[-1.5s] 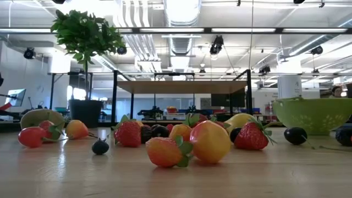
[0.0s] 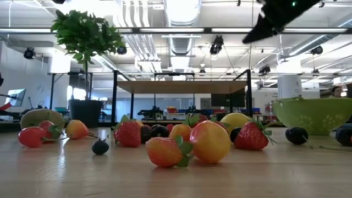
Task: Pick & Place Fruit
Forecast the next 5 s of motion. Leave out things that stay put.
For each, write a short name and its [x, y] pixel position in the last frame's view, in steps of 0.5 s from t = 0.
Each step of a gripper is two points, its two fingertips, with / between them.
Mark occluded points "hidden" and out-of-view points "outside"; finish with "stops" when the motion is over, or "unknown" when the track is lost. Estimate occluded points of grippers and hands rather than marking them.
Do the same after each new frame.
robot's right gripper: [243, 44]/[245, 45] [263, 53]/[266, 54] [287, 49]/[288, 51] [291, 68]/[289, 67] [295, 77]/[293, 78] [294, 92]/[291, 92] [296, 96]/[293, 96] [291, 100]/[288, 100] [293, 101]/[290, 103] [296, 95]/[293, 98] [312, 88]/[309, 91]

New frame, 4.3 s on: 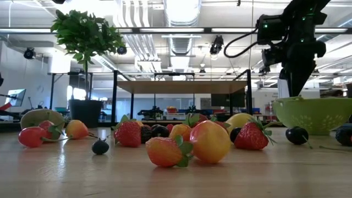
green colander: [315, 115] [315, 115] [315, 115] [315, 115] [315, 115] [315, 115] [315, 115] [315, 115] [314, 115] [312, 106] [307, 84]
robot's right gripper: [293, 96]/[291, 99] [307, 89]/[304, 93] [301, 67]/[298, 70] [290, 33]/[289, 35] [320, 59]/[319, 60] [321, 79]/[314, 82] [313, 96]/[304, 95] [322, 105]/[315, 103] [327, 112]/[321, 109] [327, 111]/[327, 110] [319, 82]/[318, 82]

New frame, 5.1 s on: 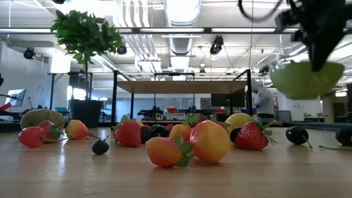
green colander: [306, 79] [263, 25] [230, 40] [207, 49] [194, 59] [189, 68] stops
robot's right gripper: [314, 70]/[314, 70] [264, 16]/[264, 16] [229, 34]/[229, 34] [201, 39]/[201, 39] [190, 59]/[190, 59] [190, 64]/[190, 64] [190, 63]/[190, 63] [191, 47]/[190, 48] [216, 4]/[214, 9] [242, 20]/[241, 22] [221, 59]/[221, 59]

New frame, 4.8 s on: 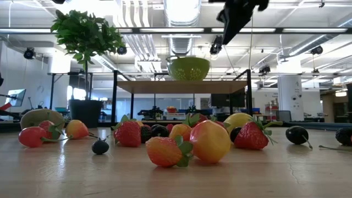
robot's right gripper: [223, 46]/[223, 46] [215, 68]/[215, 68] [207, 68]/[207, 68] [222, 68]/[222, 68] [226, 57]/[226, 58] [264, 72]/[263, 72] [252, 88]/[250, 89] [248, 105]/[247, 105] [244, 119]/[245, 119] [243, 127]/[245, 127] [245, 132]/[247, 131]

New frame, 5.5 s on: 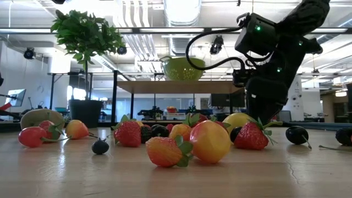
small dark berry: hidden hidden hidden [230, 105] [204, 57] [188, 29] hidden hidden hidden hidden hidden
robot's right gripper: [248, 136]/[250, 135] [248, 136]/[249, 136] [247, 135]/[248, 135] [225, 108]/[224, 109] [188, 41]/[188, 42] [188, 43]/[189, 44] [190, 62]/[191, 62] [192, 65]/[193, 65] [192, 65]/[194, 66] [188, 55]/[192, 57] [188, 35]/[189, 40]

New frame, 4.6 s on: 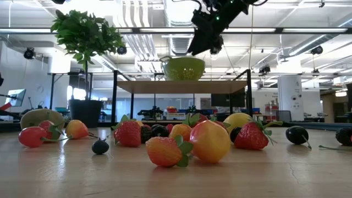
robot's right gripper: [188, 51]/[191, 54] [191, 32]/[191, 37] [234, 17]/[231, 23] [297, 27]/[293, 31] [299, 83]/[288, 85] [295, 112]/[291, 114] [291, 121]/[288, 124] [294, 140]/[292, 141] [286, 139]/[286, 139] [291, 140]/[290, 140] [297, 143]/[295, 142]

